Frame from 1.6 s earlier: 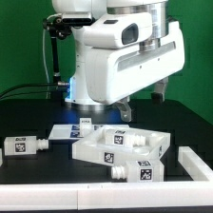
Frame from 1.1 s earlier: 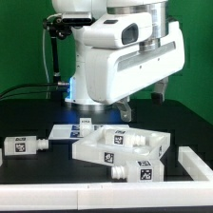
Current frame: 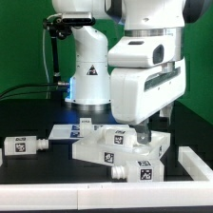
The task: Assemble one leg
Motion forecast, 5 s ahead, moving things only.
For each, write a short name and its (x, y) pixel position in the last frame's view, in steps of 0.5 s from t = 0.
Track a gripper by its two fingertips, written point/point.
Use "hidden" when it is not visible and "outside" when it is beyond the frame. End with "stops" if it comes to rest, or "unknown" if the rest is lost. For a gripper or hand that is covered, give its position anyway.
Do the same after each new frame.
white table leg: (140, 171) (140, 171) (140, 171) (139, 171) (137, 170) (130, 144) (133, 128) (123, 120) (87, 103) (83, 103) (73, 106)
gripper: (146, 140)/(163, 127) (146, 171)/(160, 156) (146, 181)/(159, 164) (144, 176)/(153, 166) (146, 174)/(152, 167) (140, 146)/(146, 141) (139, 127)/(150, 124) (121, 120)/(133, 117) (83, 104)/(97, 102) (74, 103)/(88, 101) (67, 110)/(80, 108)

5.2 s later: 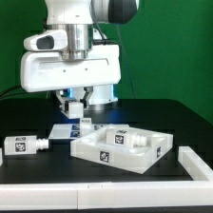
white table leg: (72, 109) (61, 118) (60, 127) (60, 133) stops
white square tabletop: (122, 149) (122, 149) (122, 149) (122, 149) (122, 149) (122, 149) (122, 149) (122, 149) (125, 149) (130, 152) (132, 157)
white table leg: (125, 138) (125, 138) (125, 138) (125, 138) (125, 138) (125, 138) (125, 138) (125, 138) (127, 138) (130, 141) (131, 145)
gripper: (67, 110)/(80, 108) (55, 122)/(68, 120) (54, 134)/(66, 132) (54, 135)/(67, 133) (49, 125)/(77, 122) (74, 119)/(103, 120) (74, 120)/(103, 121) (78, 139)/(106, 143) (86, 143)/(103, 145) (93, 144)/(96, 144) (94, 159)/(97, 160)

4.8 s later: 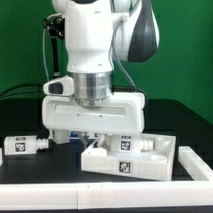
white square tabletop: (130, 156) (135, 159) (141, 162) (147, 167) stops
white table leg: (130, 144) (133, 147) (135, 152) (138, 160) stops
gripper: (91, 152)/(94, 152) (95, 161)/(98, 161) (96, 162)/(99, 162) (101, 174)/(104, 174) (100, 174)/(103, 174) (85, 164)/(120, 164) (80, 136)/(116, 136) (78, 139)/(113, 138) (83, 125)/(114, 124) (77, 128)/(104, 125) (74, 121)/(101, 118)

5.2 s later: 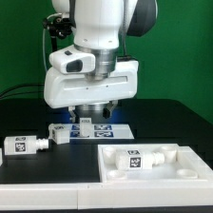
white table leg: (60, 133) (60, 133) (60, 133) (60, 133) (60, 133) (60, 133) (60, 133) (59, 133) (57, 133) (65, 102) (94, 93)
gripper: (77, 122)/(104, 117) (56, 121)/(83, 116) (60, 122)/(86, 116) (51, 127)/(78, 120) (47, 126)/(74, 120) (42, 126)/(70, 122) (42, 132)/(69, 128) (47, 132)/(65, 129) (51, 129)/(63, 127) (59, 95)/(72, 93) (73, 95)/(86, 93)

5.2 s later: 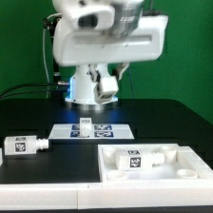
white table leg: (106, 90) (95, 89) (140, 90) (149, 95) (170, 123) (194, 131) (191, 140) (191, 148) (191, 152) (190, 153) (189, 152)
gripper: (98, 81)/(111, 80) (87, 78)/(101, 76) (135, 71)/(151, 71) (133, 69)/(150, 71) (158, 106)/(174, 106) (179, 108)/(195, 109) (180, 123)/(196, 124) (180, 128)/(195, 128) (180, 134)/(195, 134) (175, 134)/(199, 135) (169, 137)/(206, 135)

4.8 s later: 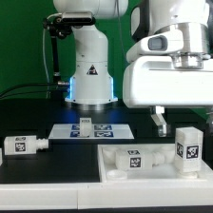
gripper: (170, 135)/(205, 134) (168, 137)/(207, 135) (173, 137)/(204, 136) (180, 135)/(198, 137) (185, 135)/(200, 140) (184, 135)/(197, 139) (172, 140)/outside (171, 140)/(211, 137) (179, 139)/(203, 138) (181, 138)/(200, 140) (183, 137)/(195, 142)

